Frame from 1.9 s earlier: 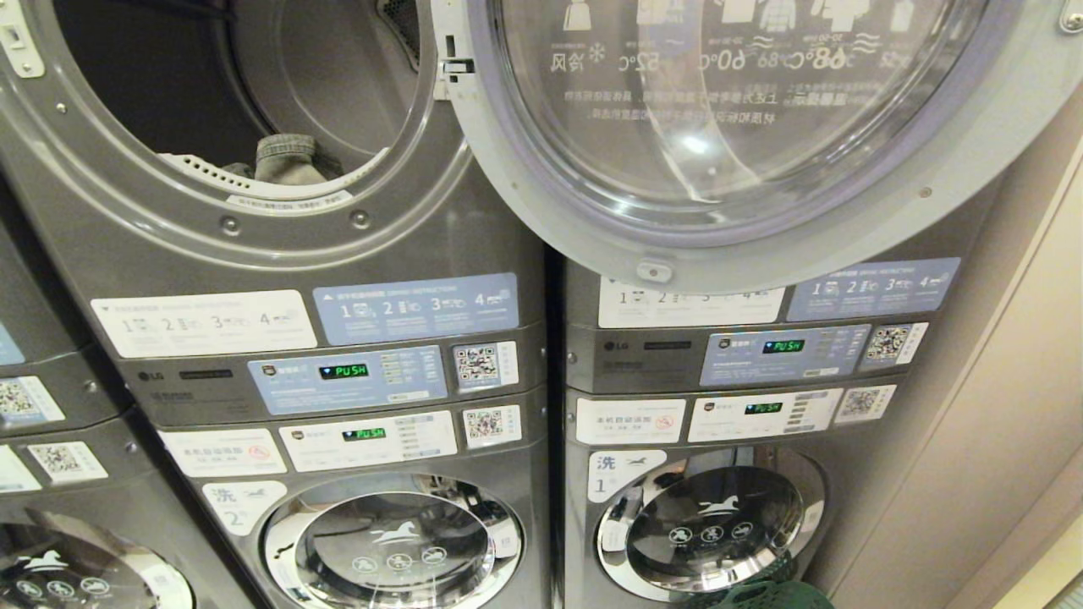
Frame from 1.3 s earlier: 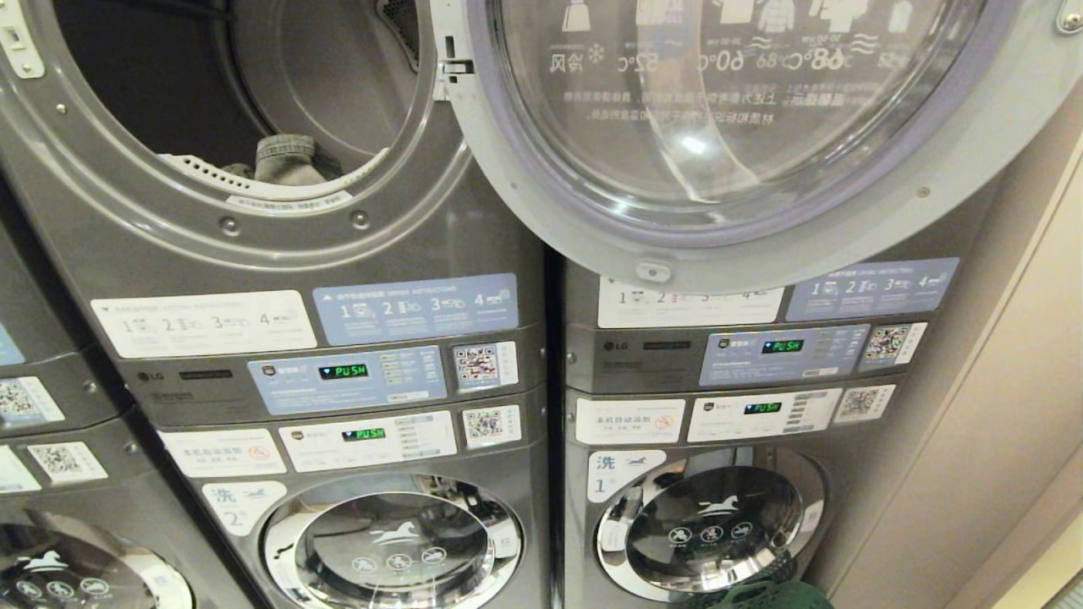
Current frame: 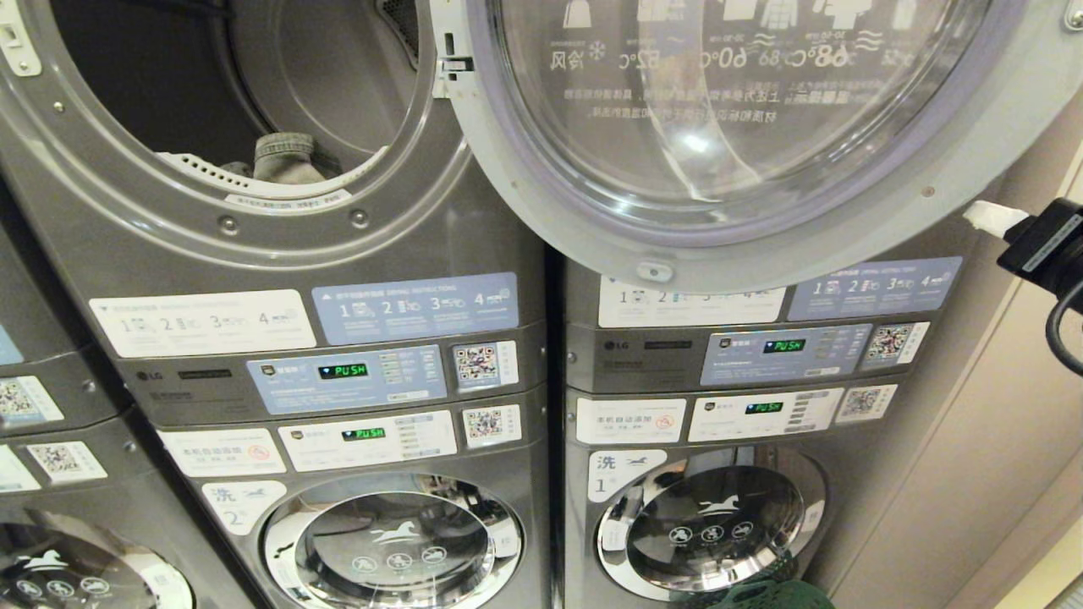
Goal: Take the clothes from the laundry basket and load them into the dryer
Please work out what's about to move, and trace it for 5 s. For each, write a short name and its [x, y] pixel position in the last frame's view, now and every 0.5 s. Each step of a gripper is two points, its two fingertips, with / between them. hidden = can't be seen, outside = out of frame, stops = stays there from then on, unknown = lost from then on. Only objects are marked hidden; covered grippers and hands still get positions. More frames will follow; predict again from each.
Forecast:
round glass dryer door: [748, 24] [748, 24] [748, 24] [755, 24] [762, 24] [592, 29] [303, 39] [161, 39] [188, 28] [206, 26] [215, 25]
right gripper: [971, 205]/[966, 215] [931, 229]/[926, 239] [932, 242]/[927, 252] [925, 232]/[920, 242] [917, 222]/[912, 232] [880, 239]/[874, 251] [824, 274]/[816, 288] [794, 293]/[785, 308] outside outside outside

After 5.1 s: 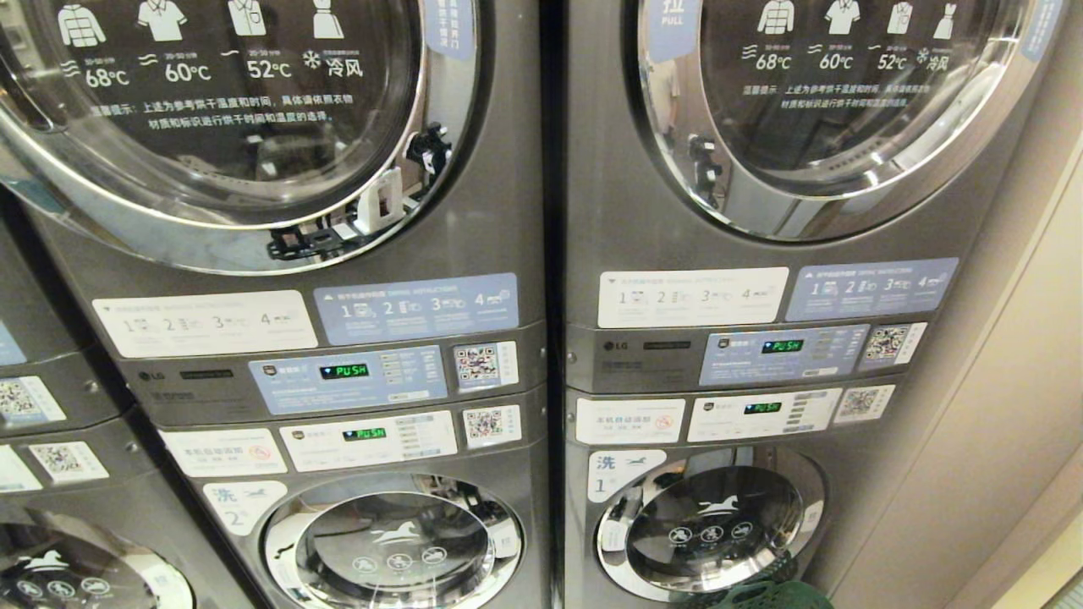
round glass dryer door: [217, 25] [135, 28] [57, 30] [52, 30] [51, 30] [47, 30] [47, 30] [81, 29] [208, 25] [319, 22] [322, 22]

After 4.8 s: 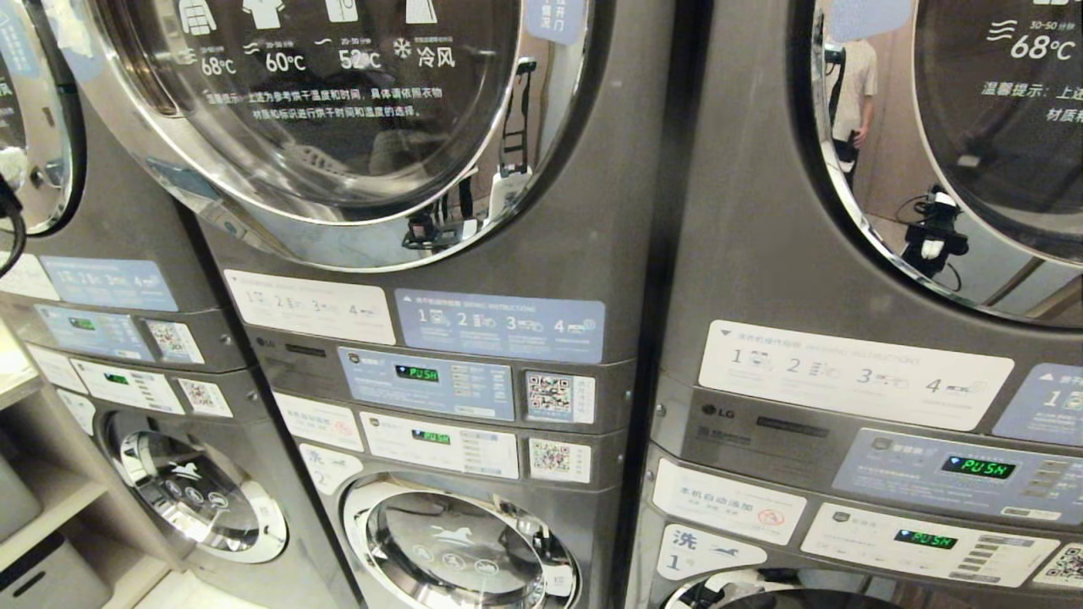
round glass dryer door: [322, 22] [322, 22] [337, 22] [349, 22] stops
left gripper: outside [108, 152]/[112, 161] [173, 151]/[176, 159] [195, 151]/[198, 159] [213, 146]/[216, 154] [227, 141]/[231, 150] [223, 156]/[226, 164] [195, 219]/[198, 229] [149, 484]/[153, 495] outside outside

